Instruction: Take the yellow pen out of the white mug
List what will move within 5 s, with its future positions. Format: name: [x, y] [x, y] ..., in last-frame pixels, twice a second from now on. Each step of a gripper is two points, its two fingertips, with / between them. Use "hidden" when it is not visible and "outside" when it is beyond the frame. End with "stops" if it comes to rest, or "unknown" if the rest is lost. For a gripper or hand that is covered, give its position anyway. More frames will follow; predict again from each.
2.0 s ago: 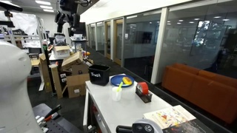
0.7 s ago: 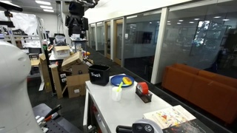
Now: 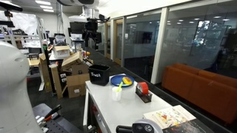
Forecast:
gripper: [97, 49]/[87, 47] [103, 54]/[94, 52] [111, 56]/[103, 53] [111, 56]/[103, 53] [118, 58]/[109, 55] [123, 62]/[115, 60] [125, 72]/[117, 69] [126, 77]/[117, 75] [126, 81]/[117, 78] [125, 82]/[116, 80] [124, 85]/[116, 82]

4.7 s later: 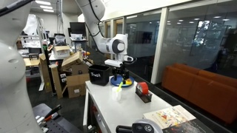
yellow highlighter pen: [118, 90] [118, 90] [118, 90] [118, 90] [119, 86] [120, 82] [121, 77] [127, 78] [131, 82] [129, 91] [126, 97]
gripper: [125, 83]/[116, 81] [124, 86]/[116, 83] [124, 86]/[116, 83] [123, 86]/[118, 84] [122, 85]/[120, 85] [123, 82]/[122, 81] [125, 71]/[124, 71] [130, 71]/[129, 70] [137, 75]/[135, 74] [135, 85]/[134, 84] [131, 92]/[130, 92]

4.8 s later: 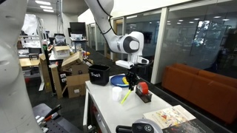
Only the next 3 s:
yellow highlighter pen: [126, 96] [125, 99] [124, 102] [123, 105] [125, 107] stops
gripper: [132, 90]/[131, 89] [130, 95]/[128, 94] [129, 97]/[128, 96] [129, 98]/[128, 98] [133, 98]/[127, 95] [136, 81]/[128, 78] [132, 70]/[123, 66]

